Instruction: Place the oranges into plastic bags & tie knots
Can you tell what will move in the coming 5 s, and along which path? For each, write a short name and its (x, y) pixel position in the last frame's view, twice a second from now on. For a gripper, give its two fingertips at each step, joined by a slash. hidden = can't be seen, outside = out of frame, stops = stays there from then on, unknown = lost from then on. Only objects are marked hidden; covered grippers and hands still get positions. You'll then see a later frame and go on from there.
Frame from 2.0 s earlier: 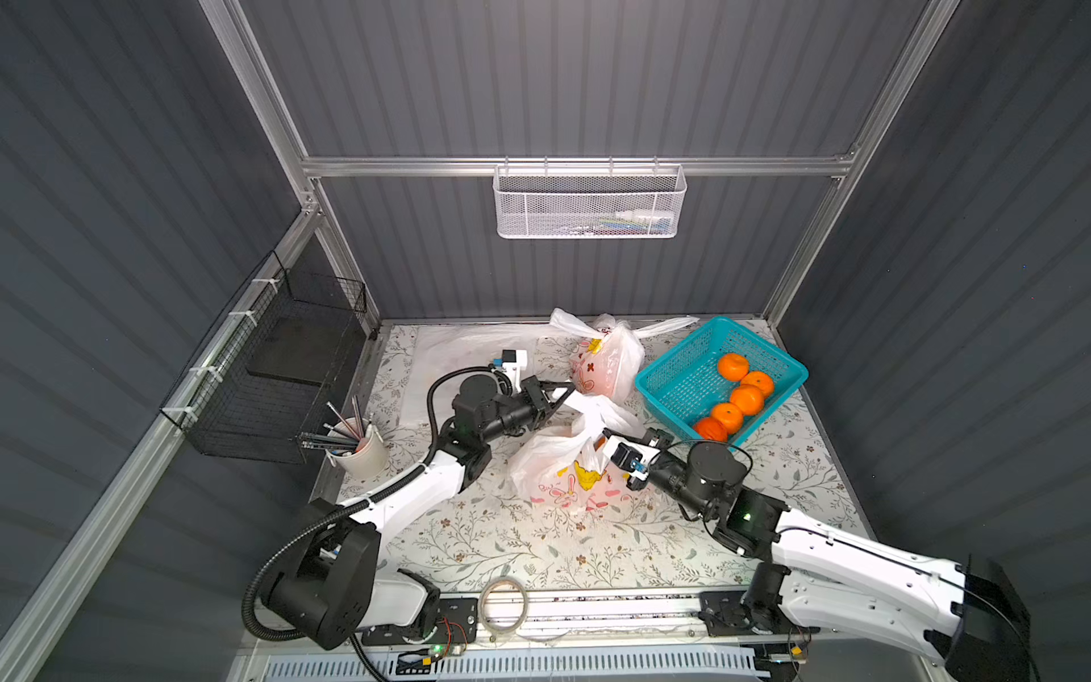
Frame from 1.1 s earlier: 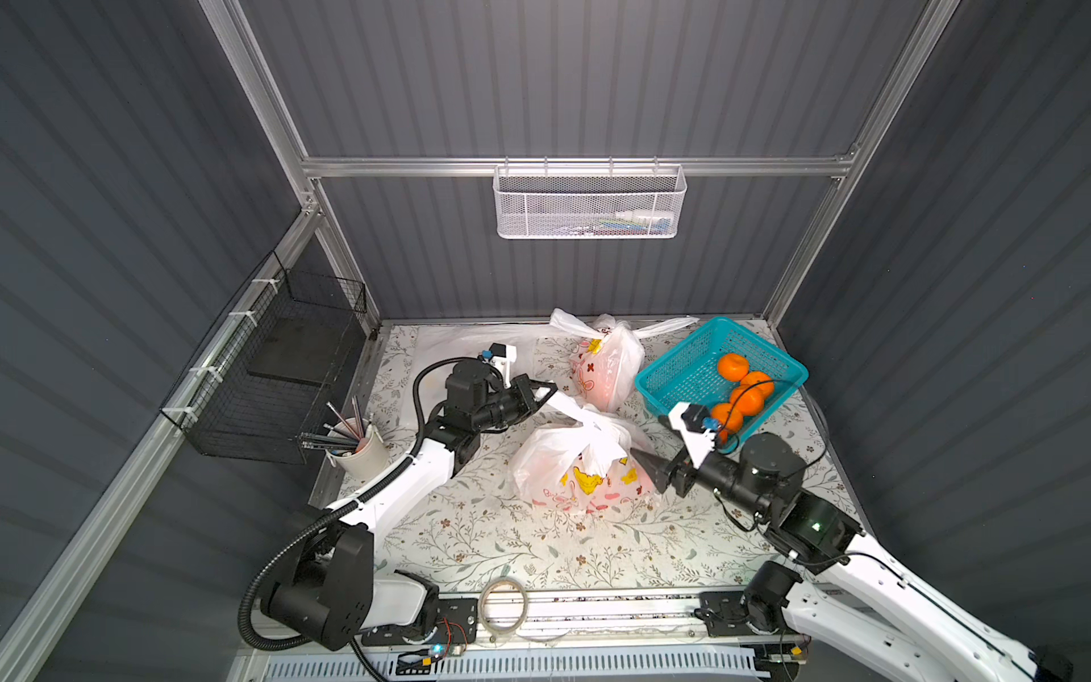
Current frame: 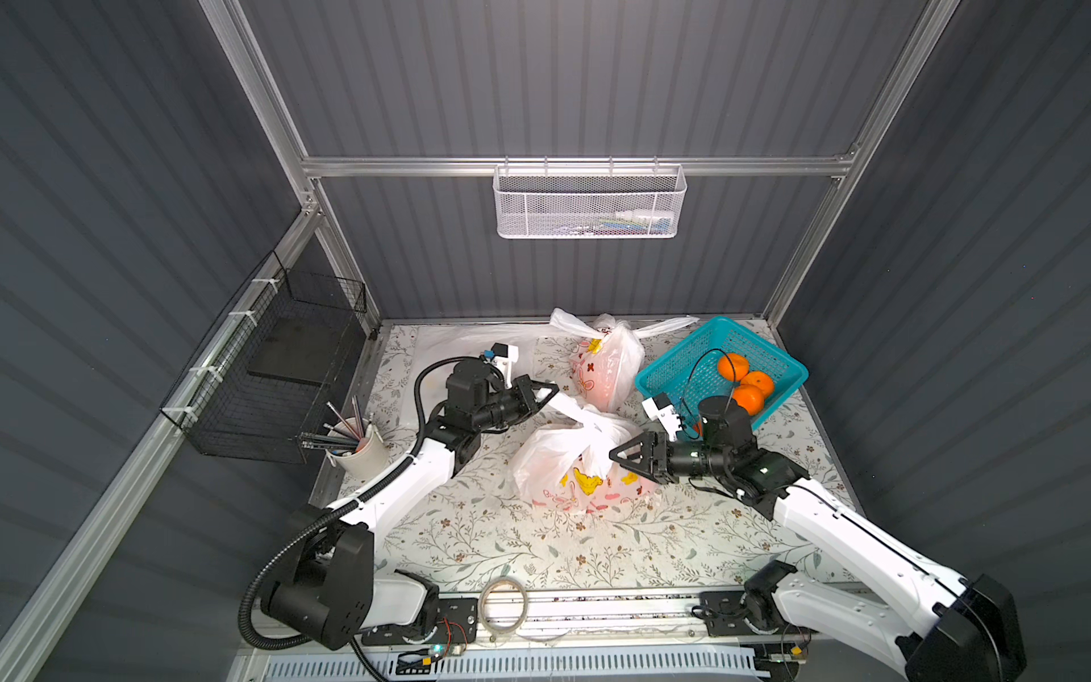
filled plastic bag with yellow print: (583, 460) (583, 460) (584, 460) (587, 457) (591, 462) (588, 462) (588, 462) (587, 463) (604, 465) (619, 426) (612, 442)
robot's left gripper: (558, 389)/(558, 389) (558, 389)/(558, 389) (556, 390)/(557, 390) (547, 392)/(547, 392) (540, 398)/(541, 398) (542, 394)/(543, 393) (541, 393)/(542, 393) (521, 399)/(521, 399) (520, 409)/(520, 409) (539, 368)/(539, 367) (528, 382)/(537, 380)
robot's right gripper: (610, 454)/(618, 460) (605, 442)/(610, 447) (606, 444)/(607, 444) (643, 441)/(643, 441) (660, 453)/(662, 453) (635, 465)/(658, 456) (634, 458)/(637, 456) (654, 444)/(654, 444) (680, 435)/(680, 435) (690, 389)/(690, 389) (697, 398)/(710, 401)

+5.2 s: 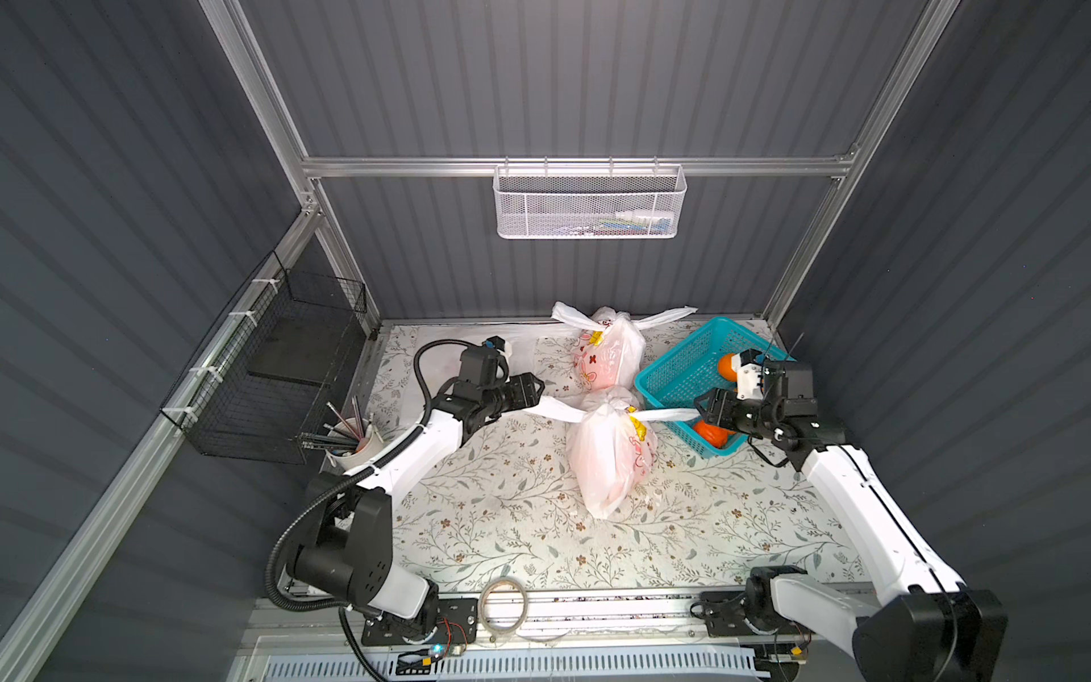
white plastic bag: (477, 372) (477, 372) (477, 372) (477, 372) (477, 372) (475, 373) (469, 374) (461, 373) (456, 369) (497, 382) (537, 395)
robot's left gripper: (518, 390)/(542, 384) (477, 340)/(510, 336) (495, 369)/(522, 369) (509, 360)/(534, 361) (516, 363)/(526, 364) (510, 364)/(522, 364) (510, 363)/(520, 362) (506, 355)/(506, 355) (466, 327)/(466, 327) (510, 351)/(510, 351) (551, 370)/(551, 370)
robot's right gripper: (696, 399)/(718, 404) (712, 388)/(748, 397) (710, 394)/(748, 405) (707, 395)/(743, 406) (707, 395)/(744, 406) (706, 396)/(742, 407) (704, 397)/(739, 408) (703, 398)/(738, 409) (705, 394)/(737, 406) (628, 371)/(636, 377) (578, 365)/(584, 372)

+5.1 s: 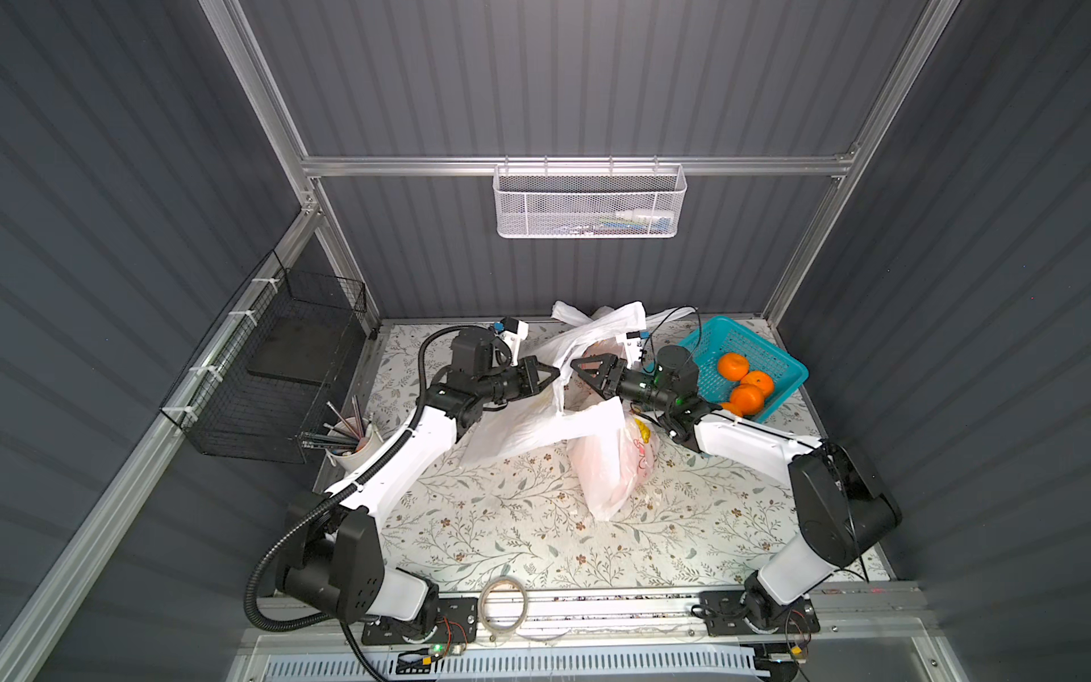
orange: (733, 367) (733, 367) (733, 367) hidden hidden (735, 368) (734, 366) (733, 364) (701, 371) (629, 374) (583, 371)
robot's left gripper: (557, 372)/(558, 372) (565, 374)/(566, 374) (545, 364)/(546, 364) (531, 348)/(532, 348) (538, 345)/(538, 344) (538, 345)/(539, 344) (540, 344)/(540, 343) (541, 344)/(541, 344) (541, 345)/(541, 345) (545, 349)/(545, 349) (550, 352)/(550, 352)
robot's right gripper: (574, 364)/(580, 372) (577, 365)/(577, 365) (593, 375)/(594, 375) (643, 388)/(657, 391) (698, 377)/(733, 385) (716, 363)/(755, 365) (714, 367)/(751, 369) (716, 368)/(742, 371) (707, 362)/(729, 369) (621, 390)/(633, 387) (576, 369)/(596, 370)

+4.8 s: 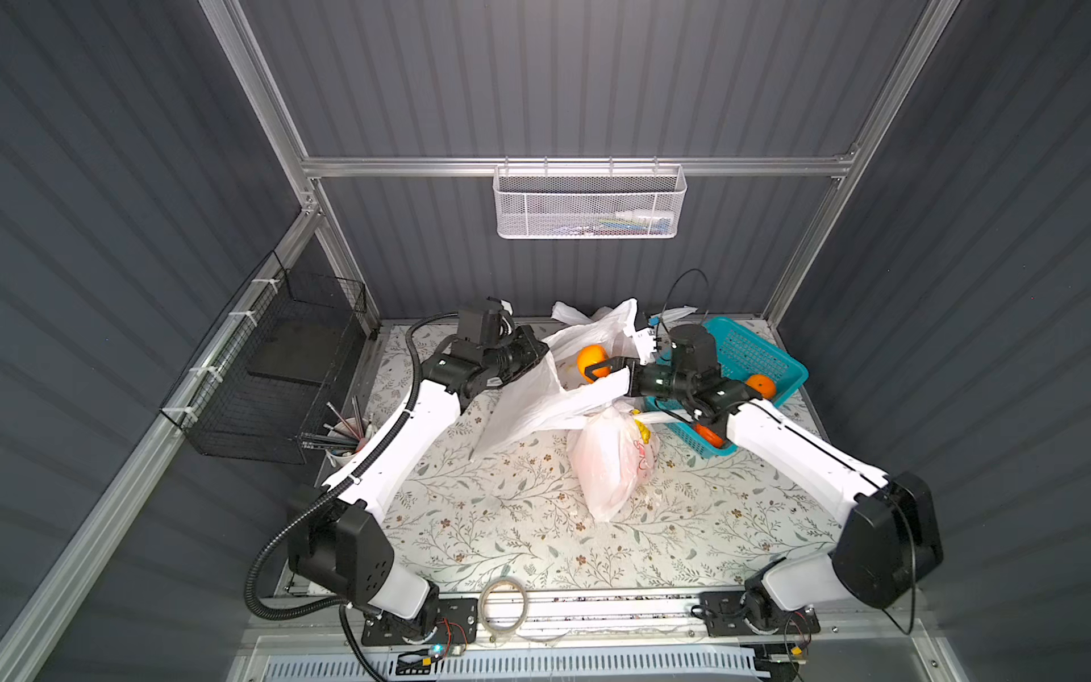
white plastic bag: (554, 384) (563, 387) (572, 391) (577, 394) (578, 397) (574, 390) stops
orange: (593, 361) (567, 386) (541, 411) (531, 420) (532, 419) hidden hidden hidden hidden hidden hidden
robot's right gripper: (588, 370)/(602, 370) (579, 372)/(605, 372) (636, 381)/(666, 381) (676, 381)/(709, 390) (668, 342)/(690, 355) (711, 341)/(746, 354) (732, 377)/(771, 386) (726, 390)/(760, 397) (734, 391)/(753, 395) (732, 367)/(763, 375) (726, 382)/(754, 391)

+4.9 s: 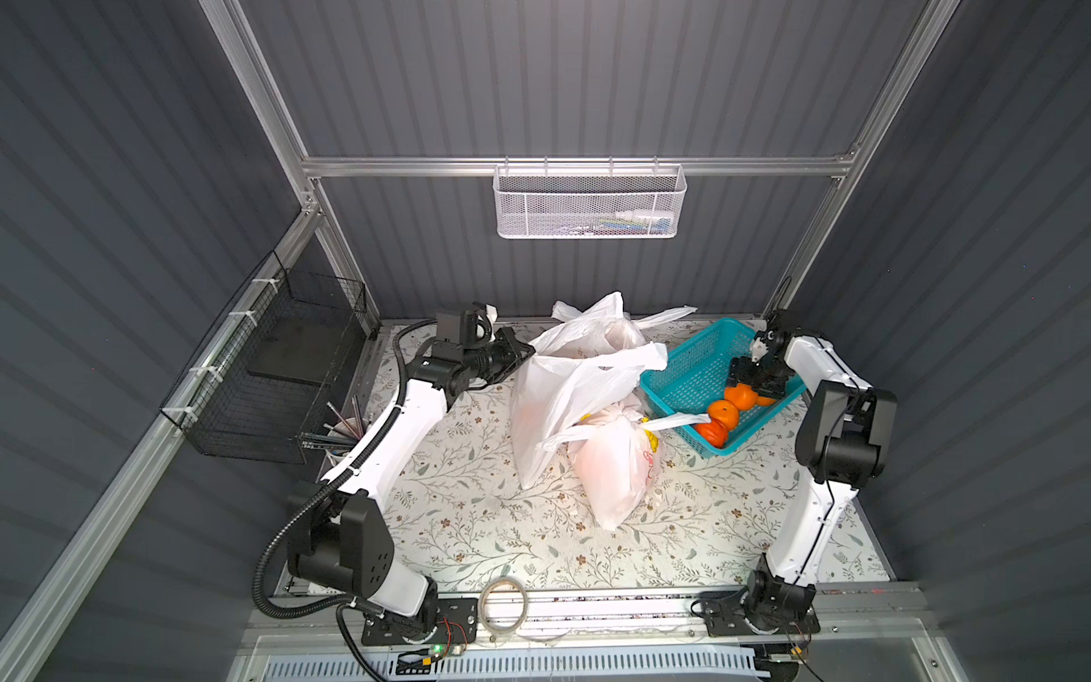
orange: (740, 396) (733, 390) (729, 389) (675, 369) hidden hidden hidden hidden hidden hidden hidden
orange: (723, 416) (721, 416) (721, 416) (722, 416) (723, 416) (723, 416) (723, 416) (724, 416) (697, 406) (651, 389) (606, 372)
robot's right gripper: (727, 383)/(757, 391) (721, 381)/(747, 390) (719, 385)/(737, 392) (688, 350)/(700, 356) (596, 359)/(605, 362) (623, 349)/(639, 355) (700, 367)/(732, 376) (705, 400)/(742, 405) (705, 415)/(730, 418) (698, 369)/(720, 375) (601, 369)/(615, 373)

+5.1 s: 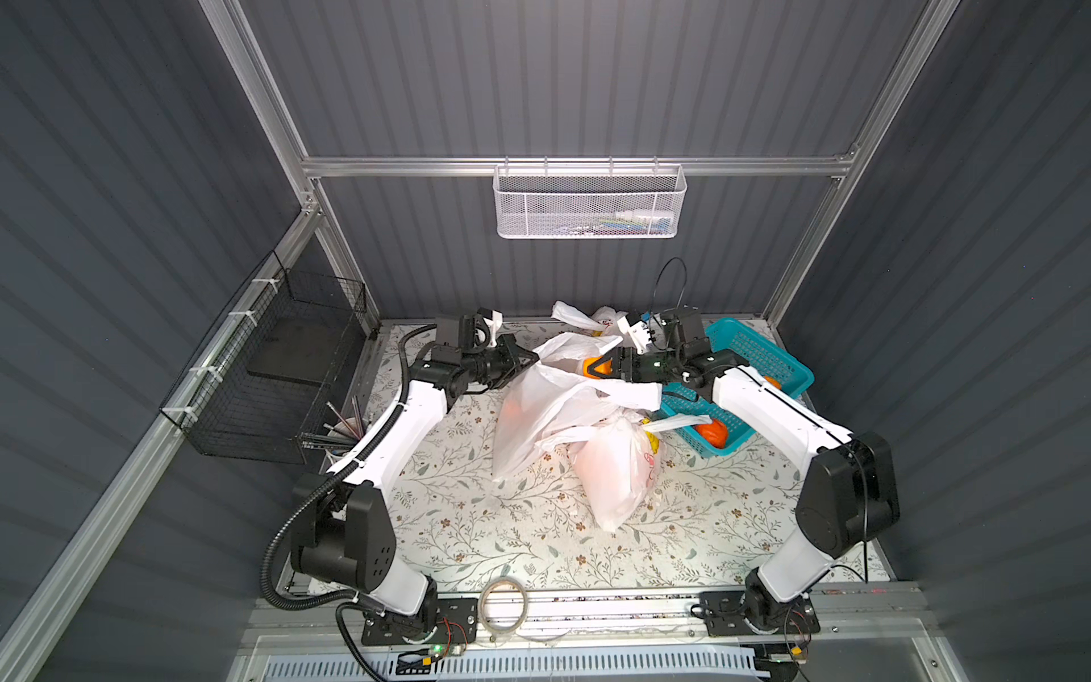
orange: (765, 390) (765, 390) (765, 390) hidden (764, 392) (759, 391) (736, 382) (697, 363) (608, 371) (571, 377) hidden
robot's right gripper: (590, 368)/(604, 373) (566, 367)/(581, 374) (580, 366)/(599, 372) (670, 360)/(701, 369) (729, 373)/(769, 379) (739, 387)/(776, 391) (736, 391)/(760, 395) (689, 368)/(708, 374) (594, 382)/(606, 384) (560, 384)/(572, 390) (552, 387)/(566, 394)

